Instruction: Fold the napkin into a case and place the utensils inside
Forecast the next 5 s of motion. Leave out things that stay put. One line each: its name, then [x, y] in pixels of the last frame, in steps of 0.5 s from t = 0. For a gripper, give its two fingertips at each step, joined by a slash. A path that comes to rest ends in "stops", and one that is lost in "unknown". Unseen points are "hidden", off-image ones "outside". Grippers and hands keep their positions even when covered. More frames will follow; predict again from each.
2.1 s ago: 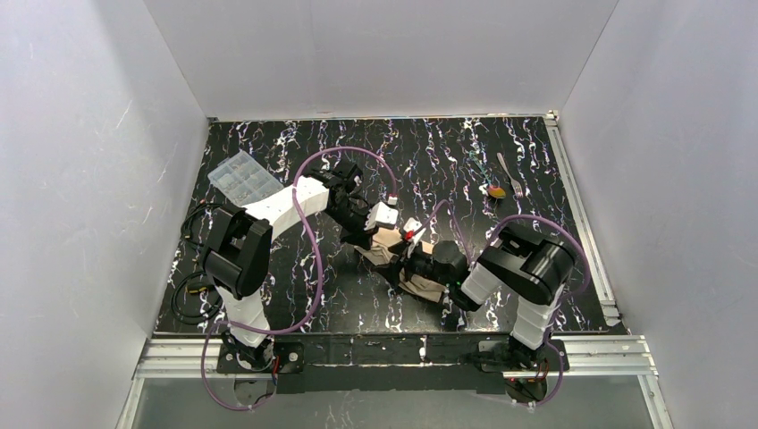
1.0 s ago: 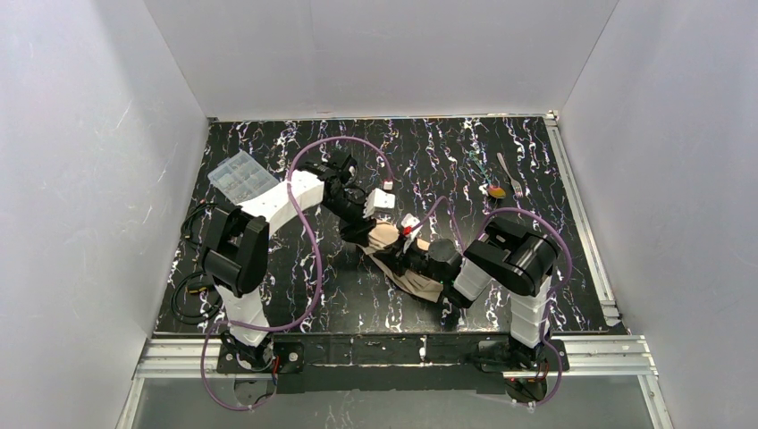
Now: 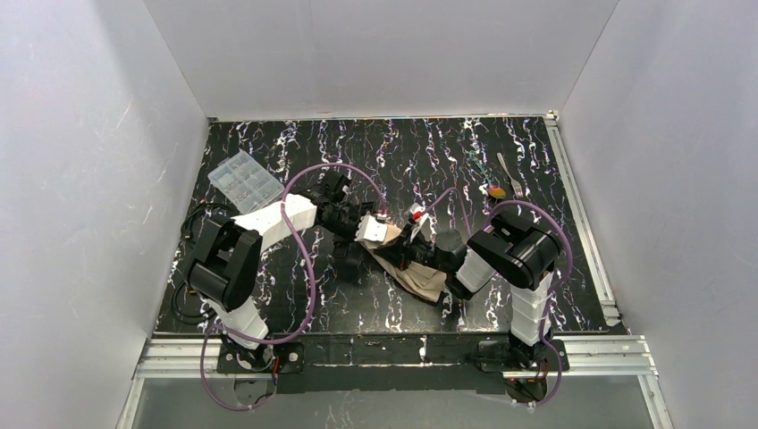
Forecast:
left gripper: [359, 242]/[367, 245] [361, 245]/[370, 243] [359, 241]/[368, 242] [359, 241]/[368, 243] [359, 241]/[368, 243] [358, 241]/[368, 243] [357, 240]/[368, 242] [356, 228]/[367, 230] [360, 228]/[373, 230] stops

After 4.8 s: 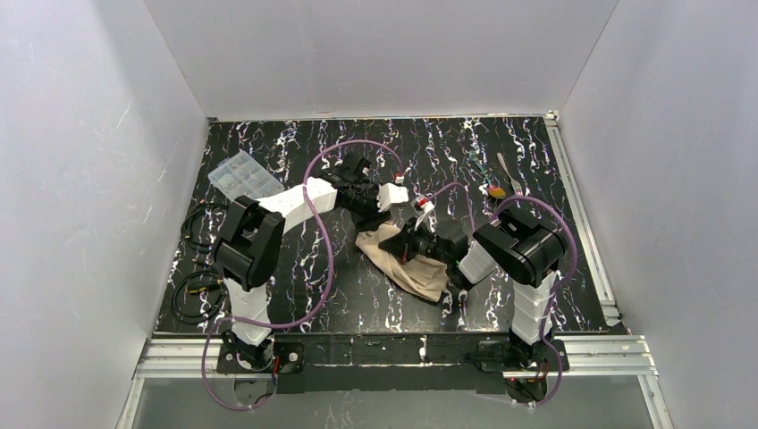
right gripper: [379, 245]/[386, 241] [377, 242]/[384, 237] [376, 239]/[383, 234] [376, 238]/[383, 232] [377, 237]/[384, 231] [377, 235]/[384, 229] [376, 231]/[383, 225] [375, 230]/[383, 224] [376, 230]/[384, 224] [383, 228]/[390, 221] [402, 224]/[404, 212]

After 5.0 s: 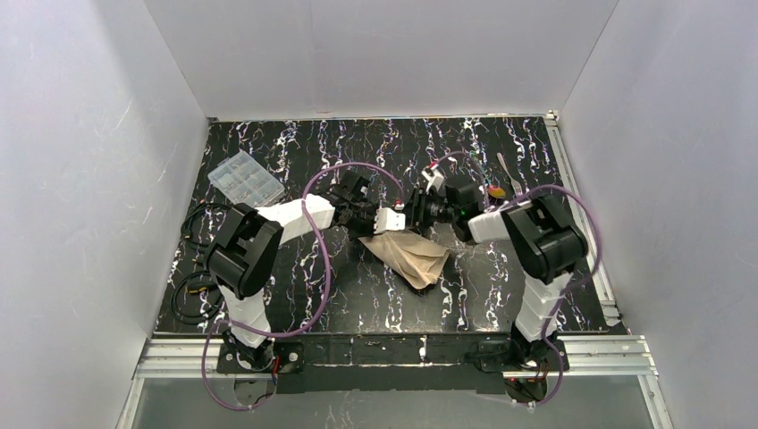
beige cloth napkin: [407, 255] [402, 254] [396, 252] [395, 251] [396, 249] [391, 247] [390, 245] stops
left gripper: [359, 237]/[371, 236] [353, 238]/[365, 236] [353, 237]/[365, 235] [353, 237]/[365, 235] [353, 237]/[365, 235] [350, 239]/[362, 237] [346, 241]/[358, 241] stops
right gripper: [404, 224]/[405, 211] [419, 217]/[437, 231] [409, 266]/[431, 279] [399, 293]/[417, 300] [399, 285]/[412, 291] [413, 265]/[423, 273] [421, 252]/[429, 260] [411, 241]/[421, 246] [411, 237]/[419, 240] stops

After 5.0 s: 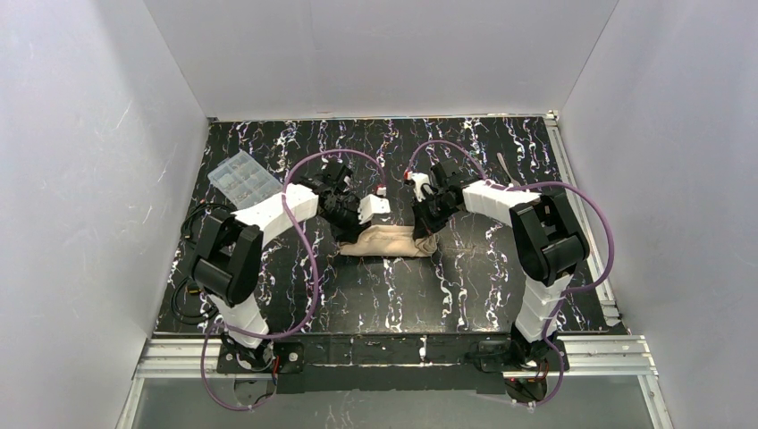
left gripper: [342, 242]/[355, 242] [361, 249]/[374, 251] [366, 250]/[378, 252] [359, 243]/[371, 245] [366, 241]/[378, 244] [366, 234]/[376, 237] stops

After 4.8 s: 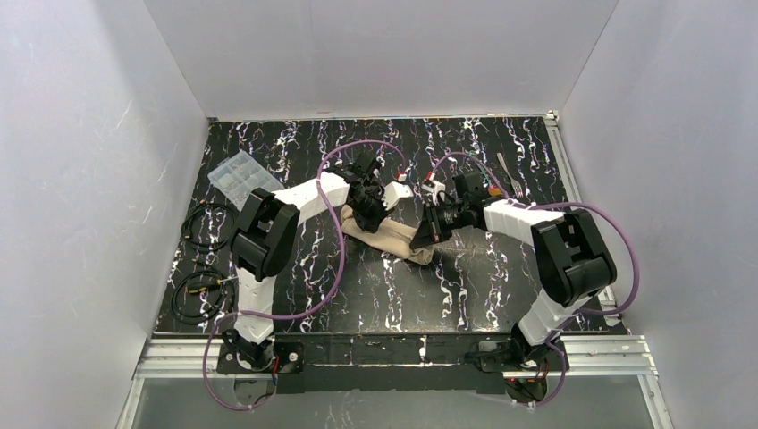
right gripper: [410, 247]/[417, 248] [417, 223]/[425, 224] [420, 228]/[428, 230] [420, 241]/[428, 243] [420, 236]/[428, 237] [421, 238]/[428, 240] [422, 245]/[429, 248] [418, 230]/[427, 232] [407, 246]/[416, 249] [410, 257]/[417, 259] [411, 259]/[418, 261]

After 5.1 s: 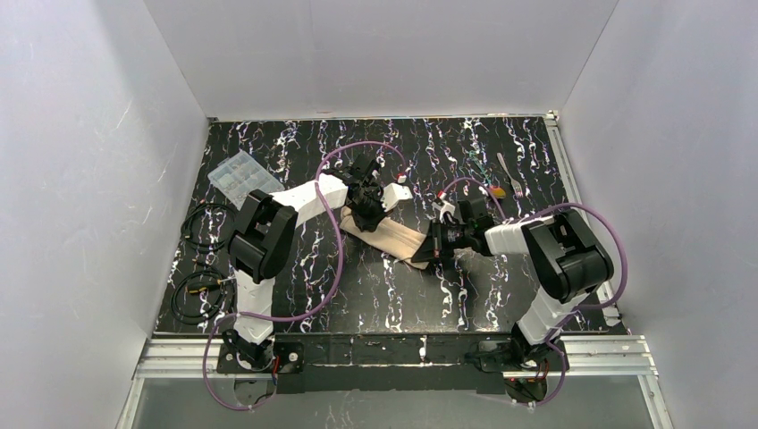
left gripper: [364, 229]/[373, 232] [362, 229]/[372, 232] [350, 217]/[360, 220] [338, 205]/[348, 207] [334, 211]/[347, 208] [336, 218]/[352, 215] [343, 218]/[357, 218] [344, 219]/[359, 217] [342, 218]/[357, 215] [340, 221]/[355, 218] [338, 225]/[353, 223]
right gripper: [411, 260]/[418, 262] [404, 245]/[412, 249] [402, 245]/[411, 248] [401, 244]/[409, 247] [376, 233]/[384, 235] [360, 230]/[369, 231] [358, 230]/[366, 232] [358, 230]/[366, 232] [358, 231]/[366, 232] [361, 229]/[370, 231] [366, 226]/[374, 229]

